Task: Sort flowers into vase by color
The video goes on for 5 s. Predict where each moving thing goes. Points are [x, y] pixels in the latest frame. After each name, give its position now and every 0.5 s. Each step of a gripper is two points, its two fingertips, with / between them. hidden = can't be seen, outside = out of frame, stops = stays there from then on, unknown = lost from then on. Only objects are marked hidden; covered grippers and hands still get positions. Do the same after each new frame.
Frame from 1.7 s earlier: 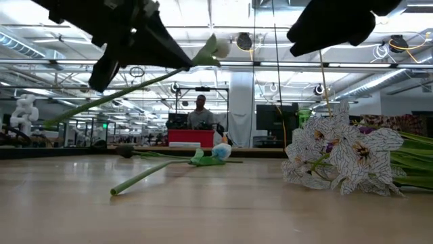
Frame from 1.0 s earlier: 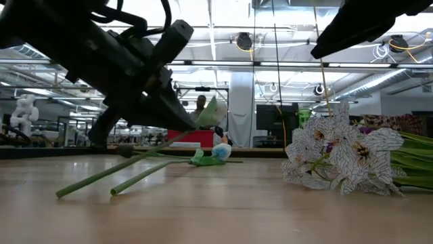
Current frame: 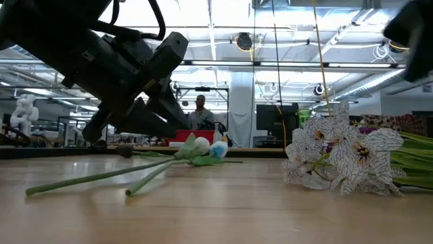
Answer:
white patterned lily bunch: [362, 156] [362, 156] [362, 156] [362, 156] [355, 149] [329, 106] [300, 56] [264, 25] [202, 77] [164, 115] [159, 133]
robot's left gripper: [178, 134]/[189, 126] [185, 114]/[197, 106] [190, 79]/[199, 70] [190, 78]/[199, 69] [190, 78]/[199, 69] [190, 77]/[199, 68] [191, 74]/[200, 64] [187, 62]/[195, 52] [172, 48]/[180, 40] [170, 53]/[177, 47] [169, 54]/[176, 48]
robot's right gripper: outside/[416, 83] outside outside outside outside [401, 102]/[401, 102] [285, 14]/[286, 15] [263, 22]/[263, 23] [201, 72]/[202, 73] [168, 111]/[169, 112] [170, 127]/[180, 137]

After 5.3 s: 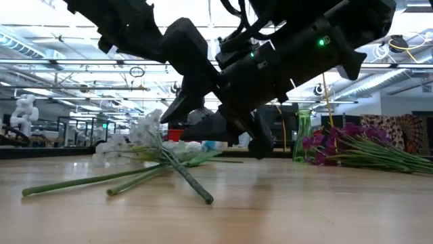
dark tulip with thin stem: [170, 156] [170, 156] [170, 156] [170, 156] [170, 156] [170, 156] [170, 156] [168, 153] [165, 129] [175, 94] [187, 70]
robot's left gripper: [167, 60]/[174, 56] [175, 62]/[181, 60] [174, 94]/[177, 92] [171, 123]/[173, 124] [169, 145]/[167, 147] [165, 153]/[163, 155] [162, 158]/[159, 159] [158, 159]/[158, 159] [147, 136]/[147, 136] [167, 96]/[167, 97] [180, 75]/[179, 75]
robot's right gripper: [165, 119]/[181, 134] [239, 59]/[244, 70] [263, 88]/[264, 88] [265, 90]/[265, 88] [256, 89]/[257, 87] [250, 92]/[252, 89] [250, 91]/[252, 89] [251, 92]/[253, 89] [279, 107]/[275, 97] [294, 69]/[292, 62] [237, 35]/[243, 34]

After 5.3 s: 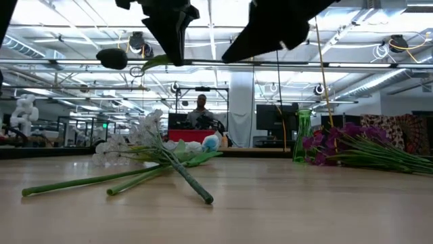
dark tulip with thin stem: [191, 62] [194, 58] [211, 53] [247, 47] [284, 41] hidden hidden hidden hidden hidden hidden
robot's left gripper: [179, 66]/[178, 66] [183, 62]/[183, 62] [185, 61]/[184, 61] [190, 61]/[186, 61] outside outside outside outside outside outside outside
robot's right gripper: [224, 60]/[231, 54] [208, 63]/[216, 59] [212, 62]/[212, 62] [222, 67]/[222, 67] [298, 45]/[298, 45] outside outside outside outside outside outside

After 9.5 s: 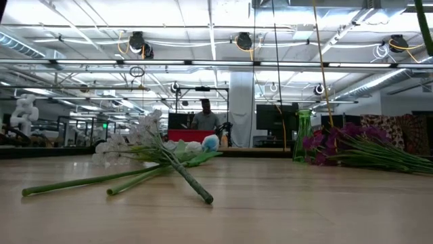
dark tulip with thin stem: [424, 26] [410, 33] [412, 27] [396, 7] [321, 18] [314, 28] [303, 32] [292, 36] [287, 40] [284, 43] [281, 46]
robot's left gripper: outside outside outside outside outside [303, 18]/[312, 8] [259, 20]/[265, 10] [215, 46]/[218, 40] [195, 61]/[197, 57] [178, 43]/[178, 36] [180, 40]/[181, 35]
robot's right gripper: outside outside outside outside outside outside [290, 7]/[290, 7] [283, 16]/[283, 16] [275, 12]/[276, 12] [277, 23]/[277, 24] [273, 35]/[273, 35]

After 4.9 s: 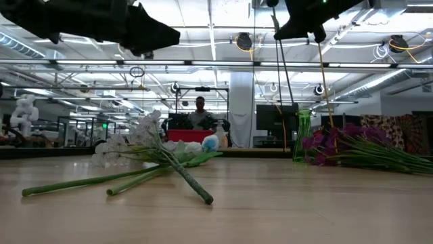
dark tulip with thin stem: [281, 46] [282, 46] [283, 47] [285, 47] [285, 55] [285, 63] [286, 72] [288, 76] [289, 81] [292, 86] [293, 90]
robot's left gripper: [179, 41]/[179, 36] [179, 52]/[179, 47] stops
robot's right gripper: [274, 37]/[274, 37] [279, 28]/[279, 28] [283, 34]/[283, 34] [278, 42]/[278, 42] [275, 44]/[276, 44] [278, 58]/[278, 59] [280, 70]/[280, 70] [282, 74]/[282, 74] [285, 79]/[285, 79] [288, 85]/[288, 85] [289, 87]/[291, 87]

